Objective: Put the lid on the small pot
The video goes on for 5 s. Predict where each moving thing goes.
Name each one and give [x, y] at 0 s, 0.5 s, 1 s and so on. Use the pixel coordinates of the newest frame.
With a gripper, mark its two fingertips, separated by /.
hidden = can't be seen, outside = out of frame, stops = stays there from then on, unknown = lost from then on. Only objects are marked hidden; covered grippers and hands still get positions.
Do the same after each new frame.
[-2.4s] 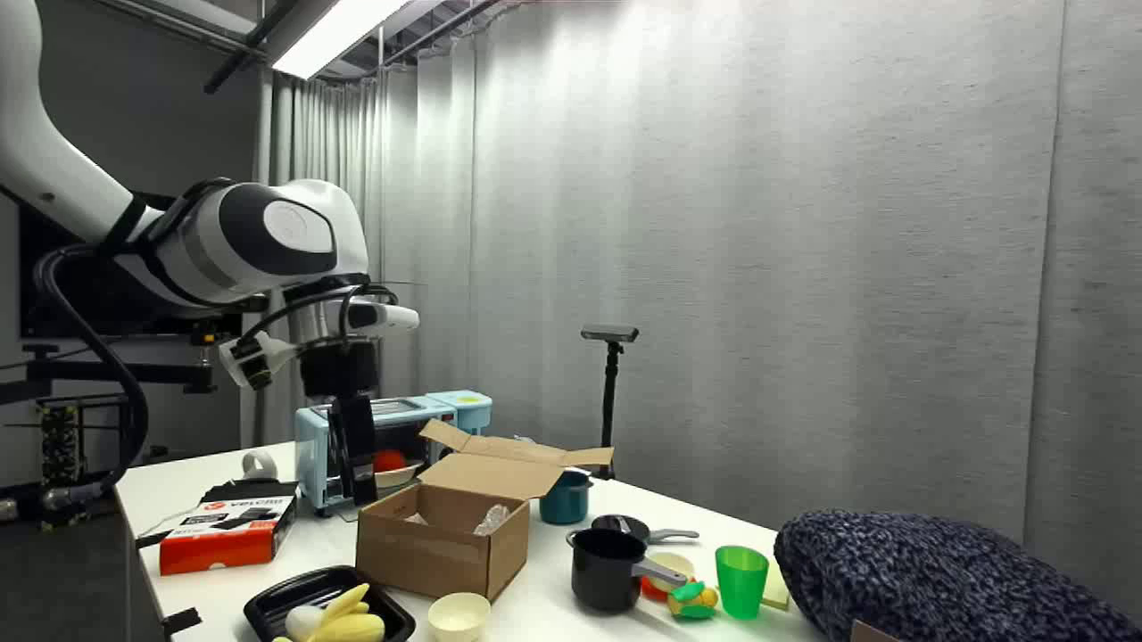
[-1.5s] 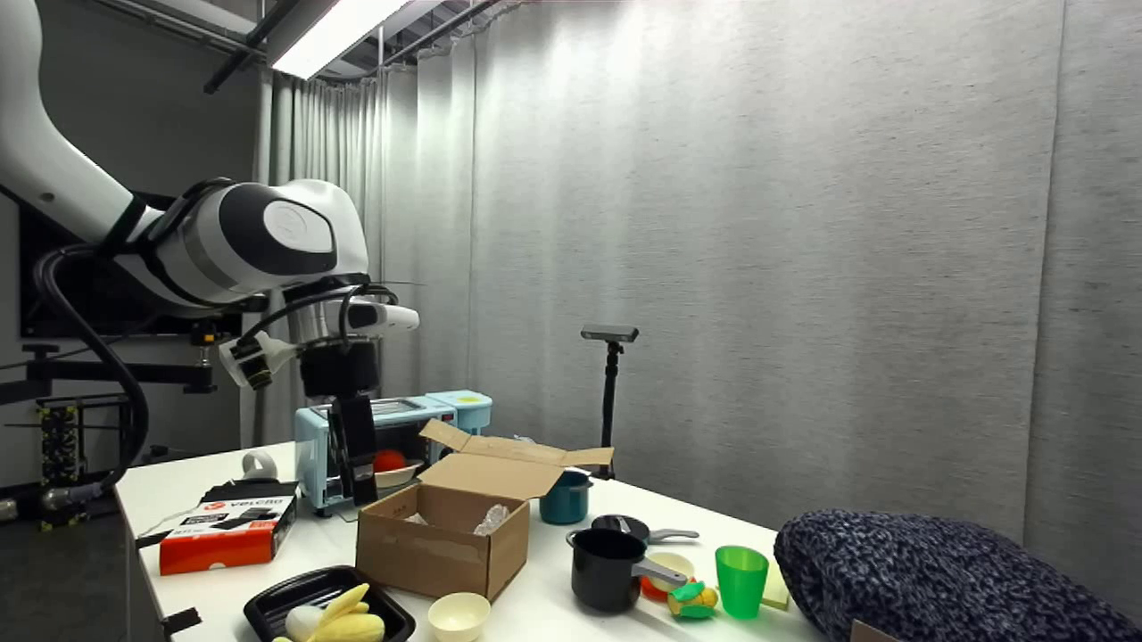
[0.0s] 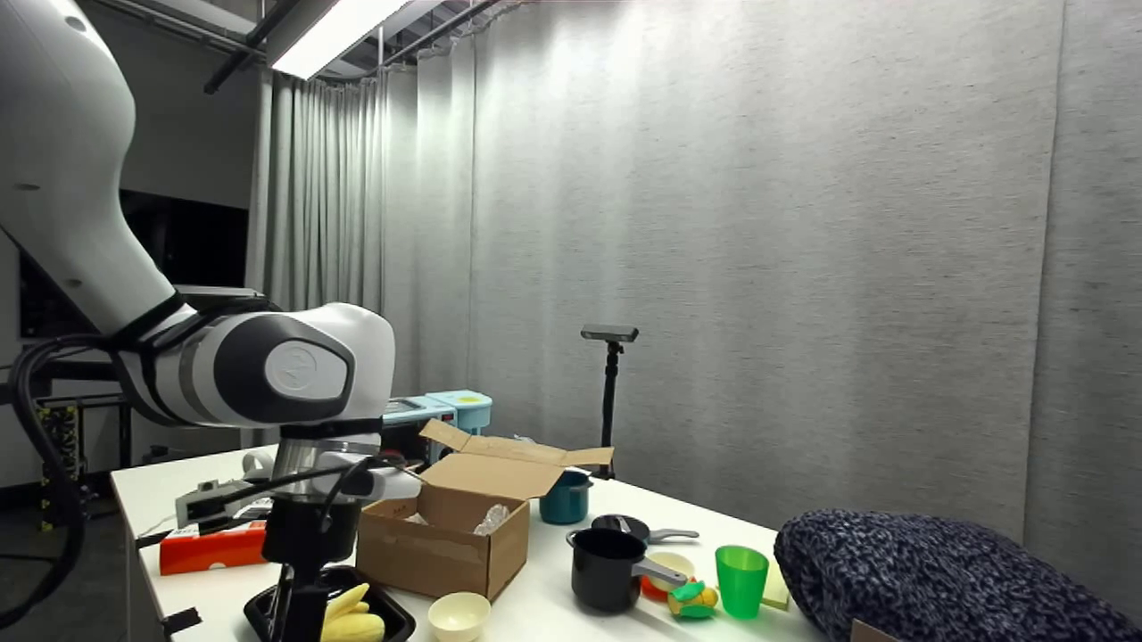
black lid with grey handle: hidden hidden hidden hidden hidden hidden hidden hidden [439, 605] [466, 572] [499, 547]
gripper: outside outside outside outside outside outside outside outside [422, 625]/[419, 622] [466, 543]/[465, 540] [489, 527]/[489, 524]

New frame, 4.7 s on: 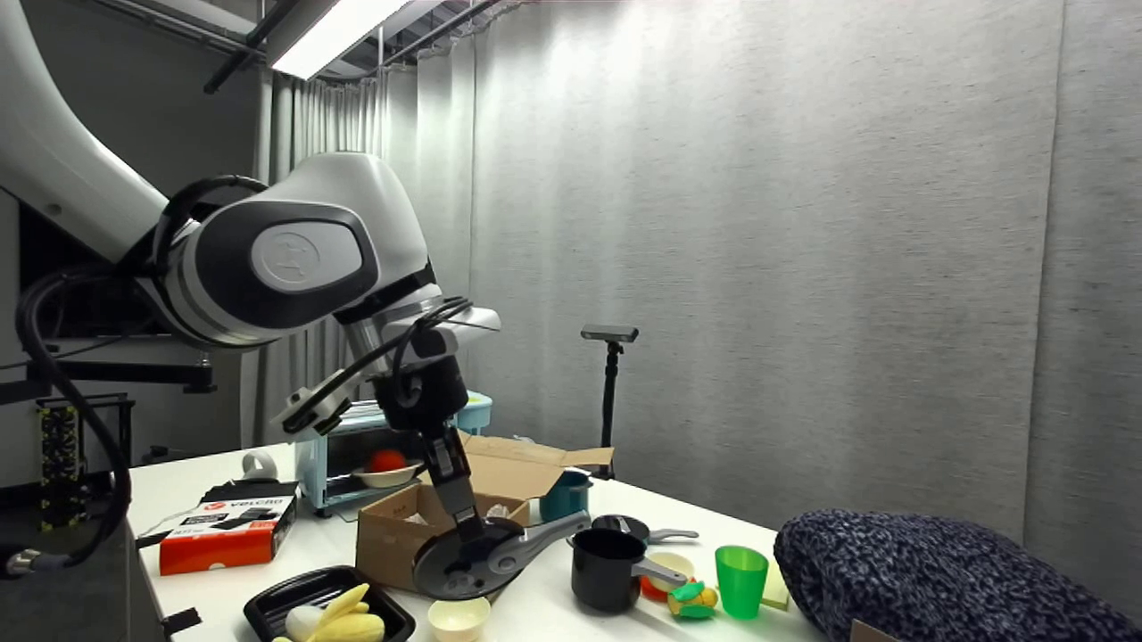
black lid with grey handle: [482, 555] [507, 543] [510, 542] [511, 543] [527, 538] [581, 514] [611, 494] [627, 476] [632, 471] [625, 478] [618, 486]
gripper: [474, 534]/[473, 531] [497, 524]/[496, 521] [499, 524]/[499, 521] [499, 524]/[499, 521] [508, 523]/[507, 519] [571, 500]/[569, 498] [621, 466]/[618, 465] [637, 454]/[634, 455] [624, 462]/[621, 461] [624, 453]/[621, 453] [605, 479]/[603, 477]

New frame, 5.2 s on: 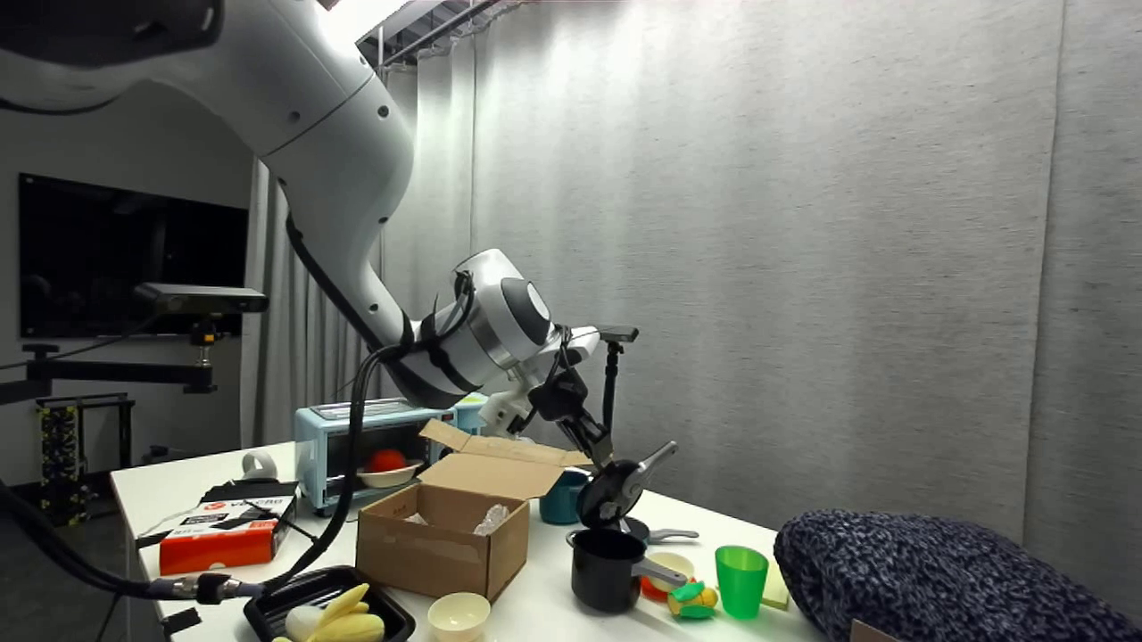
black lid with grey handle: [616, 489] [638, 477] [637, 489] [638, 493] [636, 486] [635, 479] [632, 479] [627, 492] [623, 495] stops
gripper: [612, 475]/[610, 473] [637, 450]/[634, 450] [629, 464]/[626, 465] [640, 460]/[636, 462] [630, 446]/[627, 448] [628, 446]/[625, 448] [627, 450]/[623, 452] [613, 468]/[611, 470] [616, 433]/[614, 437] [602, 451]/[601, 455] [592, 464]/[591, 468]

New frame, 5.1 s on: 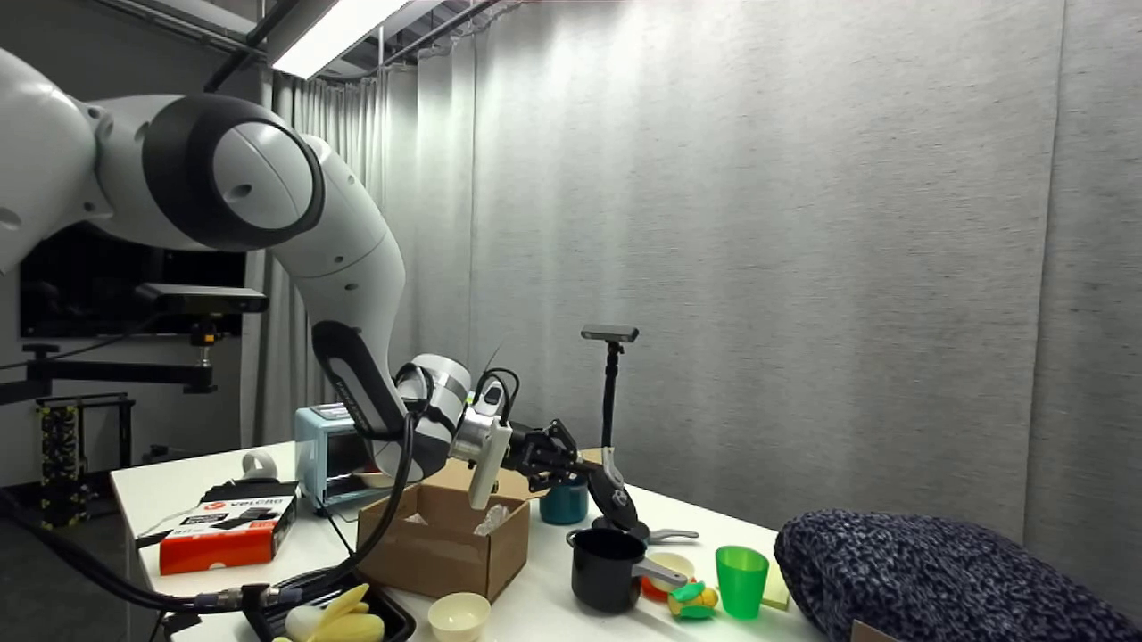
gripper: [592, 467]/[591, 470] [593, 474]/[591, 478] [592, 479]/[590, 483] [590, 477]/[588, 481] [588, 474]/[586, 478] [588, 457]/[587, 461] [596, 477]/[595, 481] [590, 485]/[588, 489] stops

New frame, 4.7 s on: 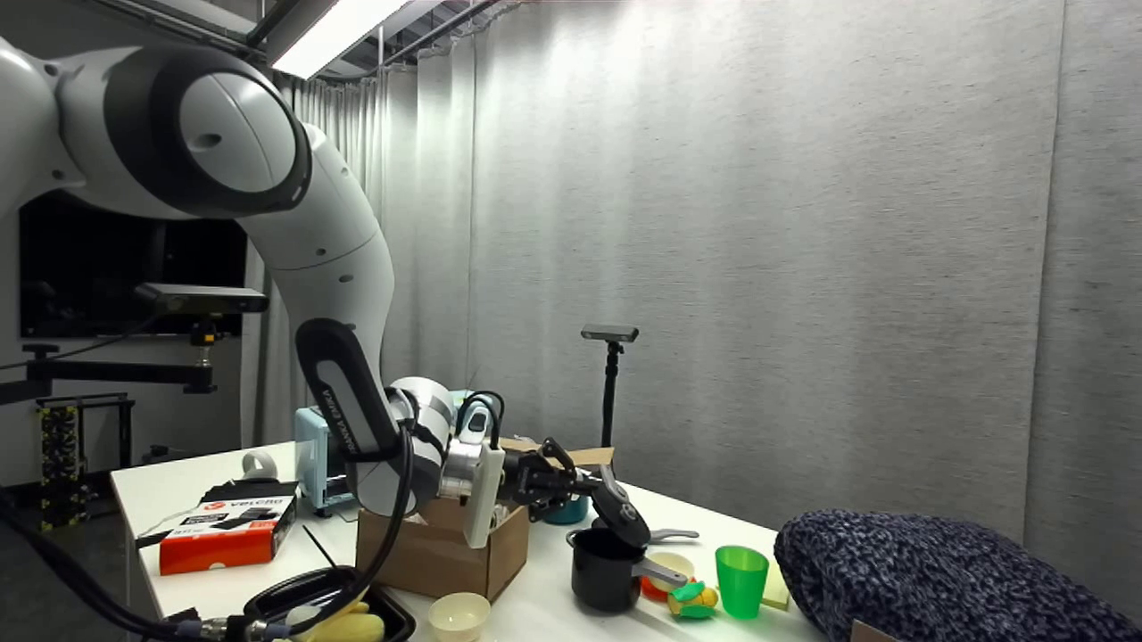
gripper: [593, 484]/[592, 488] [590, 492]/[589, 496] [588, 496]/[587, 500] [583, 494]/[582, 498] [582, 492]/[581, 496] [588, 486]/[587, 490] [586, 491]/[586, 496] [587, 491]/[586, 496] [588, 477]/[581, 510] [583, 467]/[573, 518] [572, 466]/[554, 510]

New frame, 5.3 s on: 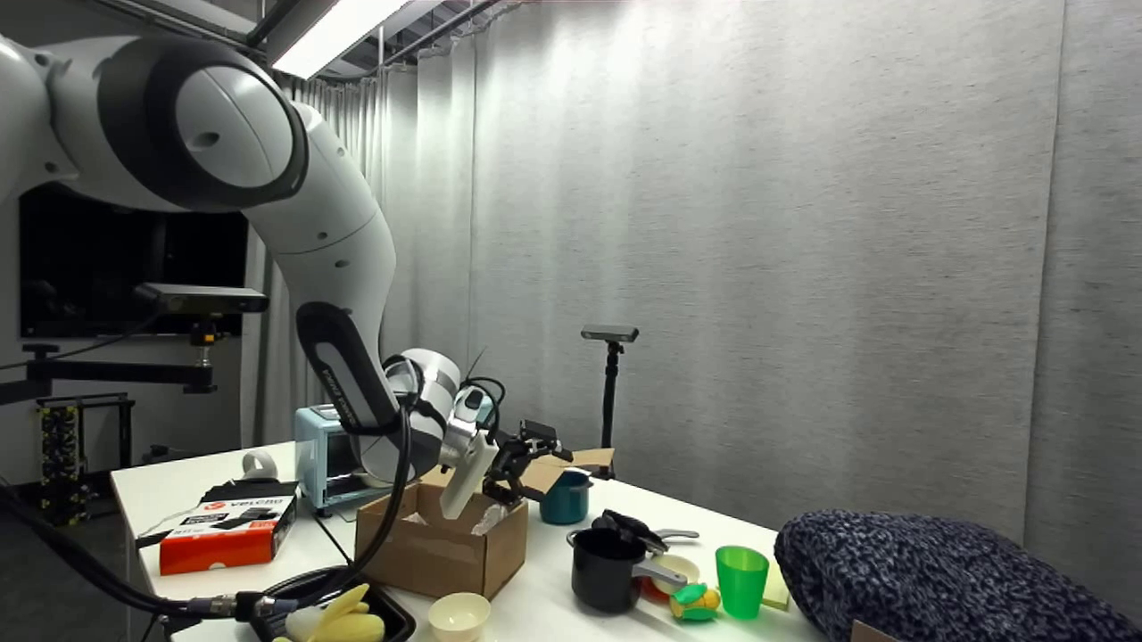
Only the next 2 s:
gripper: [568, 457]/[542, 494] [583, 462]/[546, 487] [596, 490]/[550, 506] [618, 483]/[566, 499] [641, 475]/[586, 492]

